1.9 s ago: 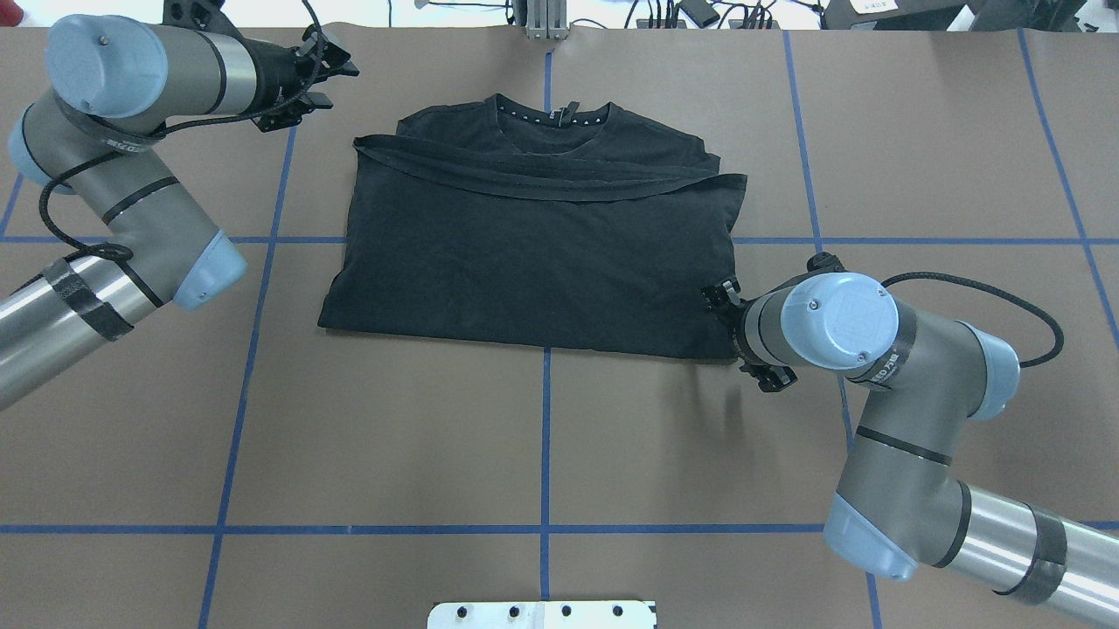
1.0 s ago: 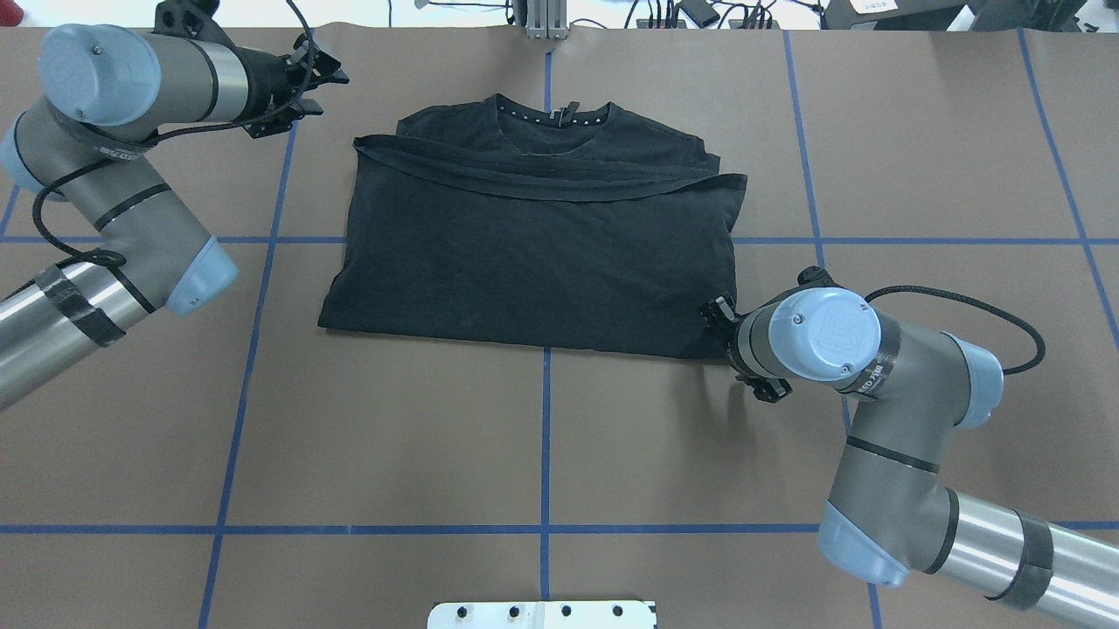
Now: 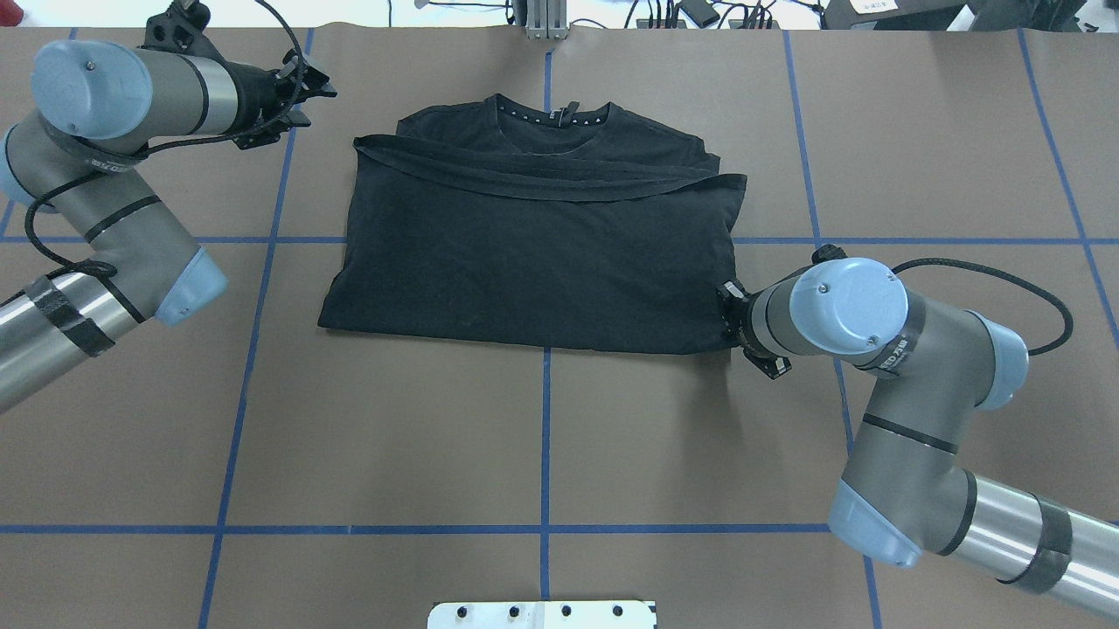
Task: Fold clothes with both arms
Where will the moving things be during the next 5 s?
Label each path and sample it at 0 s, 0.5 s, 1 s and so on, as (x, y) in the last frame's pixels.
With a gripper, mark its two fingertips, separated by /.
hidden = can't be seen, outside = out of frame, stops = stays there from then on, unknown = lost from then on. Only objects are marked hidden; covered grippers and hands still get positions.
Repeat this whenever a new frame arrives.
black T-shirt: (539, 234) (567, 274) (599, 347) (605, 390) stops
robot's left gripper: (309, 118)/(333, 90) (315, 112)/(339, 85) (326, 125)/(350, 96) (340, 195)/(366, 166) (349, 287)/(377, 265) (350, 318)/(378, 298) (351, 331)/(379, 312) (349, 333)/(376, 315) (353, 334)/(377, 318) (356, 333)/(375, 320) (368, 326)/(369, 325)
robot's right gripper: (732, 333)/(733, 335) (743, 400)/(744, 402) (711, 593)/(714, 596) (690, 579)/outside (691, 464)/(741, 536) (689, 440)/(736, 511) (689, 437)/(736, 509) stops

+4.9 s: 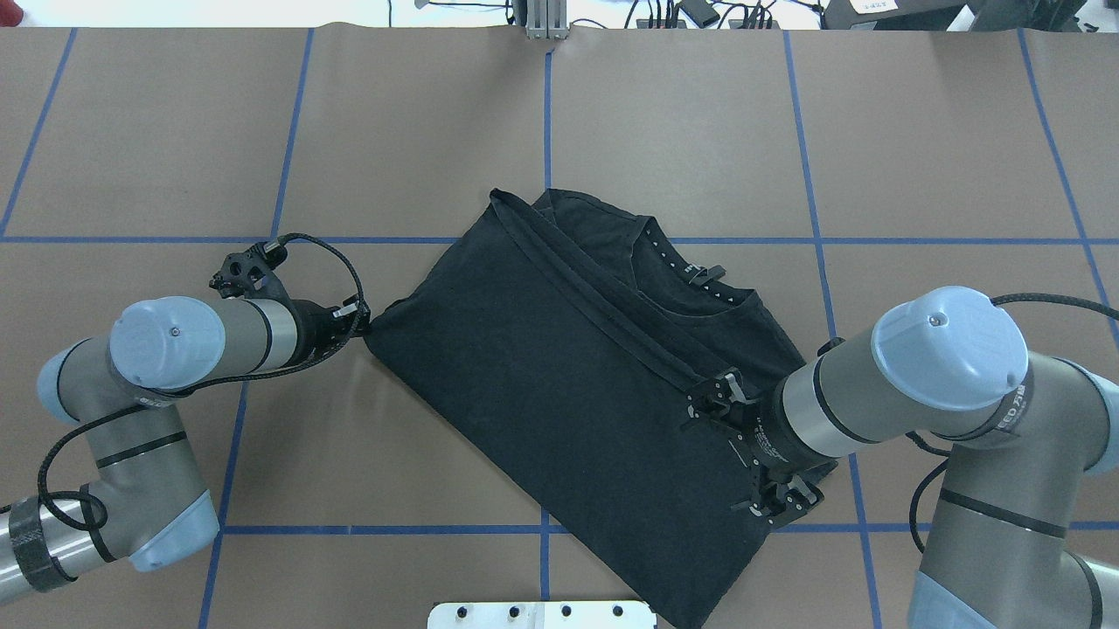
black T-shirt: (605, 390) (605, 384) (581, 336) (577, 314) (573, 292) (570, 273) stops
robot's left gripper: (366, 327)/(368, 326) (378, 291)/(380, 290) (403, 163)/(404, 162) (461, 79)/(463, 78) (480, 52)/(484, 50) (447, 63)/(492, 42) (350, 144)/(405, 120) (311, 210)/(374, 189) (306, 228)/(369, 208) stops
robot's right gripper: (688, 431)/(734, 502) (691, 423)/(736, 494) (700, 397)/(743, 469) (711, 363)/(754, 434) (714, 349)/(758, 418) (666, 359)/(714, 420) (648, 425)/(708, 449) (632, 438)/(677, 442) (613, 424)/(652, 426) (610, 419)/(646, 420) (616, 419)/(642, 420)

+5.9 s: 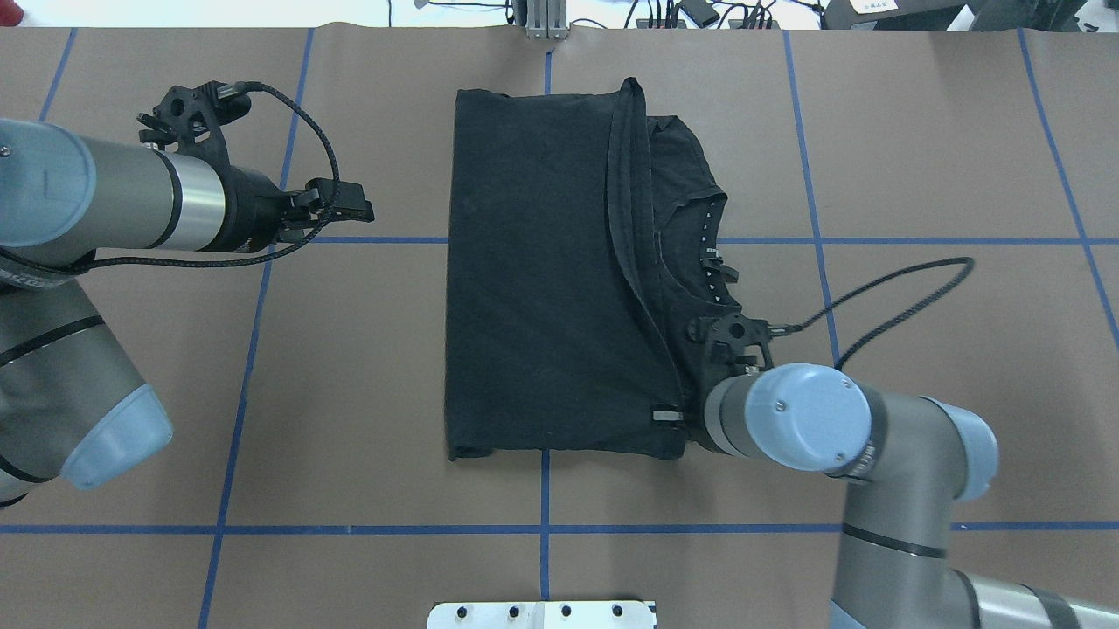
black T-shirt: (579, 276) (612, 310) stops
robot's right gripper: (674, 419)/(674, 419) (727, 463)/(728, 463) (720, 460)/(746, 467) (706, 433)/(763, 473) (714, 421)/(760, 473) (718, 428)/(762, 478) (719, 435)/(760, 481) (720, 439)/(757, 479) (723, 443)/(752, 474) (727, 449)/(743, 467) (731, 457)/(732, 458)

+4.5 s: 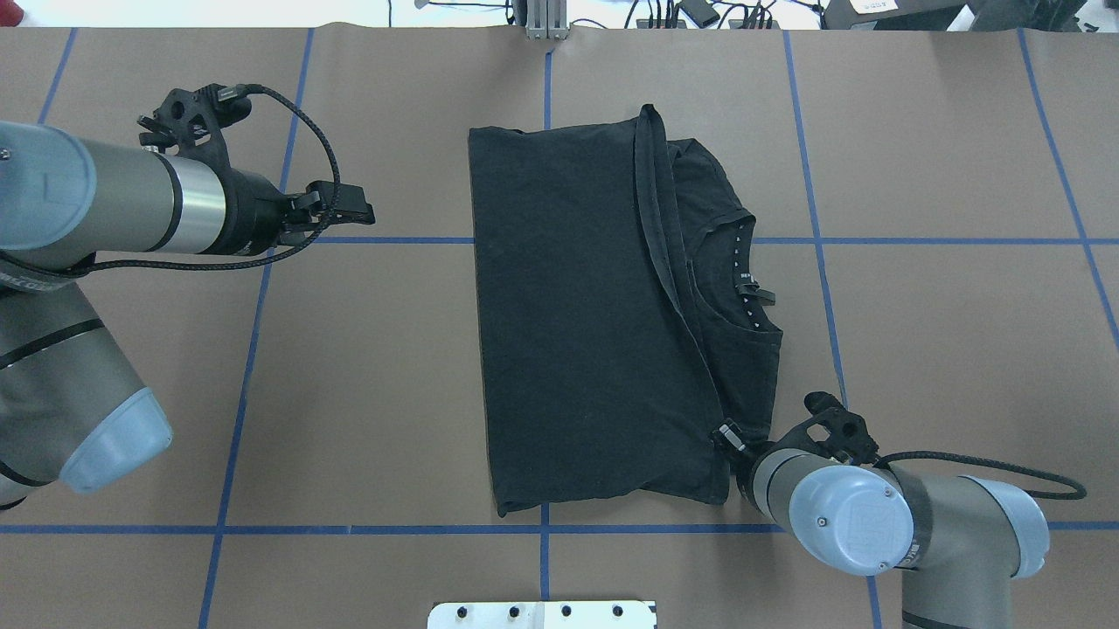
black T-shirt: (615, 314) (615, 314) (615, 316) (615, 316) (615, 316) (615, 316) (615, 316) (615, 316) (615, 316) (617, 322) (621, 339)
robot's left gripper: (306, 236)/(369, 216) (305, 238)/(368, 218) (327, 262)/(388, 236) (395, 354)/(449, 318) (442, 473)/(488, 432) (455, 520)/(495, 483) (466, 522)/(501, 491) (478, 519)/(508, 492) (493, 508)/(496, 506) stops
robot's right gripper: (727, 449)/(744, 468) (731, 456)/(733, 458) (727, 461)/(728, 462) (726, 465)/(727, 466) (725, 466)/(727, 468) (726, 466)/(727, 468) (726, 466)/(727, 468) (725, 466)/(726, 468) (724, 466)/(726, 468) (724, 465)/(726, 467) (742, 478)/(743, 480)

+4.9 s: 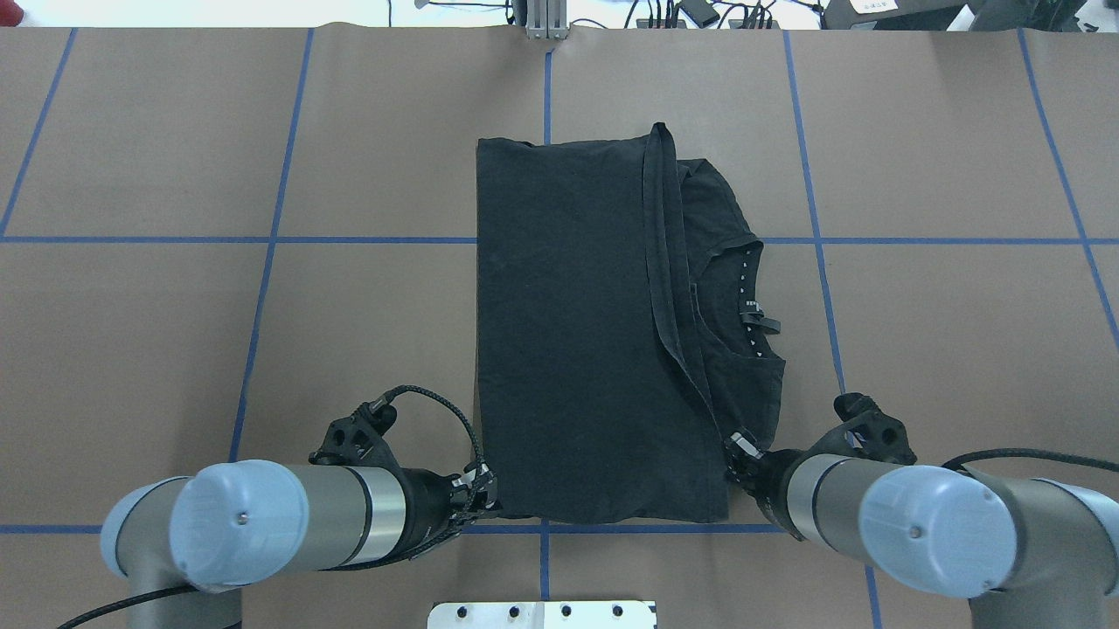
black T-shirt: (619, 332) (627, 349) (623, 294) (624, 281) (623, 271) stops
robot's left gripper: (495, 506)/(497, 505) (483, 458)/(484, 457) (479, 289)/(480, 288) (504, 176)/(505, 175) (470, 124)/(501, 94) (449, 115)/(497, 71) (366, 124)/(426, 101) (147, 142)/(213, 155) outside outside outside
robot's right gripper: (734, 472)/(735, 474) (763, 471)/(764, 473) (753, 361)/(754, 363) (729, 239)/(730, 241) (689, 127)/(714, 157) (684, 100)/(726, 148) (762, 117)/(820, 150) (959, 158)/(1032, 164) outside outside outside

